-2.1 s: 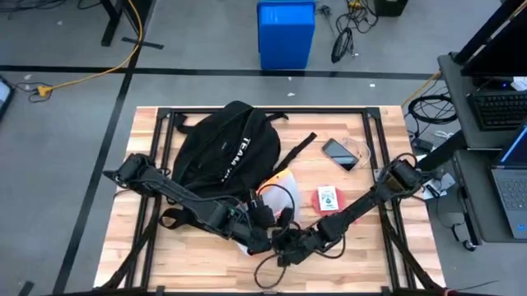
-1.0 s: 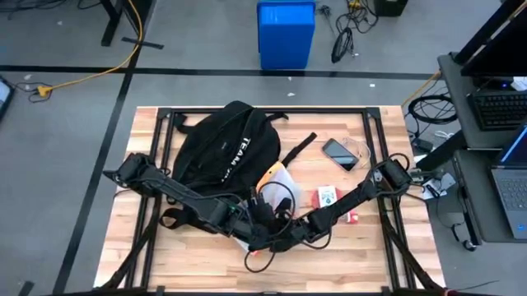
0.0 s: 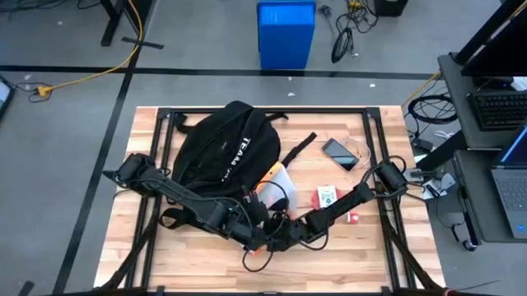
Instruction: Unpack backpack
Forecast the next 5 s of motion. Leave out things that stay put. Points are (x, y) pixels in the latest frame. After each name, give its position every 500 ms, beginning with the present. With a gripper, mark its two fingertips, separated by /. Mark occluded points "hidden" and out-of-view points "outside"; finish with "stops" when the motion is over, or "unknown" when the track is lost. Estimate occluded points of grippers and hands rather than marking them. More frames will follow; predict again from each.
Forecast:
right gripper: (241, 217)/(243, 232) (239, 217)/(241, 231) (239, 217)/(240, 230) (243, 219)/(244, 232) (265, 225)/(265, 238) (299, 226)/(298, 239) (320, 224)/(318, 237) (317, 220)/(315, 235) (311, 217)/(313, 235) (308, 214)/(312, 235) (305, 211)/(311, 234)

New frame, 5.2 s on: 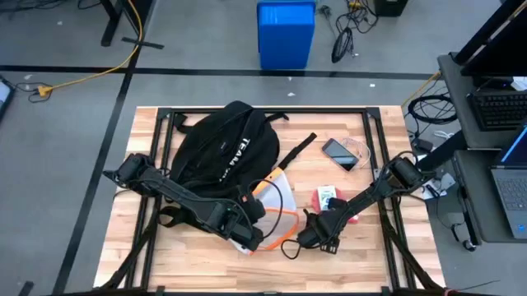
right gripper: (304, 210)/(310, 234) (302, 217)/(307, 239) (298, 239)/(300, 255) (272, 246)/(276, 257) (260, 233)/(261, 242) (247, 224)/(248, 234) (241, 218)/(243, 230) (240, 216)/(242, 229) (244, 220)/(245, 232) (238, 219)/(240, 229) (233, 217)/(235, 226)

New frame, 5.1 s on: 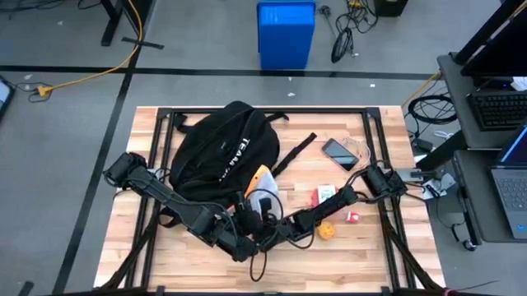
white mesh pouch with orange trim: (251, 209) (251, 209) (252, 207) (256, 213) (258, 216) (258, 212) (257, 215) stops
blue correction pen: hidden hidden hidden (265, 230) (284, 239) (303, 228) (311, 223) (316, 221) stops
right gripper: (232, 217)/(234, 225) (232, 219)/(234, 224) (244, 218)/(245, 224) (273, 229)/(273, 234) (295, 235)/(296, 241) (307, 224)/(307, 230) (312, 219)/(311, 227) (316, 215)/(313, 226) (307, 219)/(306, 233) (281, 233)/(284, 244) (266, 235)/(268, 246)

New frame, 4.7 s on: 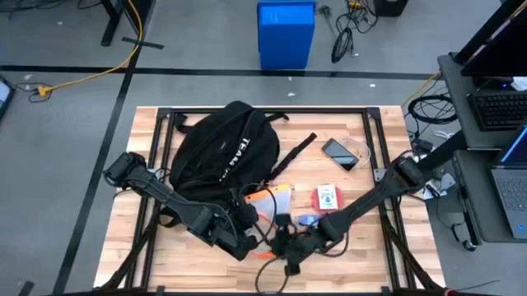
white mesh pouch with orange trim: (258, 220) (257, 216) (257, 213) (255, 210) (253, 208) (252, 208) (253, 210) (254, 213) stops
black pen: (259, 231) (261, 225) (262, 220) hidden hidden hidden hidden hidden hidden hidden (254, 227)
right gripper: (269, 239)/(273, 250) (264, 232)/(265, 243) (258, 226)/(258, 237) (253, 221)/(252, 233) (247, 217)/(246, 229) (244, 215)/(242, 228) (245, 217)/(243, 230) (247, 224)/(246, 234) (252, 231)/(252, 238) (254, 233)/(254, 237) (257, 234)/(257, 237)

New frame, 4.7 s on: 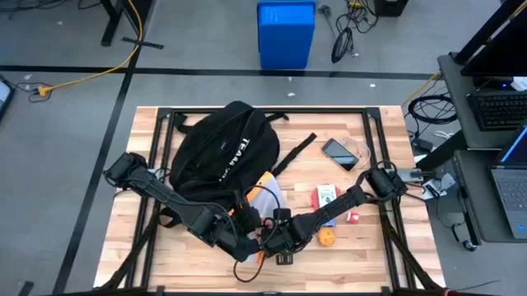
black pen: hidden (265, 236) (287, 239) (319, 238) hidden (327, 212) (319, 204) (324, 198) stops
right gripper: (254, 234)/(254, 237) (259, 234)/(259, 238) (281, 238)/(281, 241) (312, 236)/(312, 239) (339, 229)/(339, 232) (331, 211)/(330, 215) (324, 204)/(324, 207) (328, 197)/(327, 201) (327, 198)/(326, 203) (312, 214)/(312, 222) (296, 230)/(298, 240)

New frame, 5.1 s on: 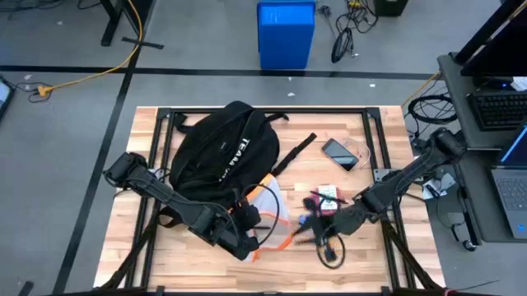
left gripper: (251, 211)/(254, 213) (251, 211)/(254, 213) (251, 211)/(254, 213) (252, 211)/(254, 213) (251, 213)/(254, 215) (251, 216)/(253, 218) (250, 218)/(253, 220) (249, 218)/(253, 221) (249, 218)/(255, 222) stops
right gripper: (293, 234)/(296, 243) (265, 244)/(267, 253) (254, 233)/(255, 243) (250, 225)/(251, 234) (252, 223)/(252, 230) (252, 220)/(252, 227) (248, 217)/(248, 224) (240, 215)/(240, 221) (237, 214)/(237, 220) (244, 216)/(244, 221) (256, 221)/(256, 226)

